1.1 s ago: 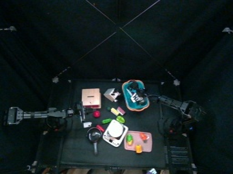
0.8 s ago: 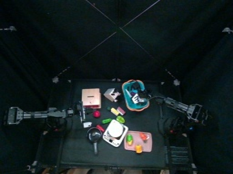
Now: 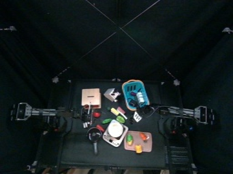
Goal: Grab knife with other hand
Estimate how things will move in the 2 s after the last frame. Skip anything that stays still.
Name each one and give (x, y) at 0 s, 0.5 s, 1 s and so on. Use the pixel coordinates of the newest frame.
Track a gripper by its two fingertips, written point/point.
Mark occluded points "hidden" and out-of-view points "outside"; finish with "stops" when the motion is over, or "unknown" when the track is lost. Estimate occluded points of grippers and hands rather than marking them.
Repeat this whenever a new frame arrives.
left gripper: (97, 122)/(98, 112) (110, 122)/(111, 112) (115, 121)/(117, 112) (117, 118)/(118, 113) (118, 116)/(119, 114)

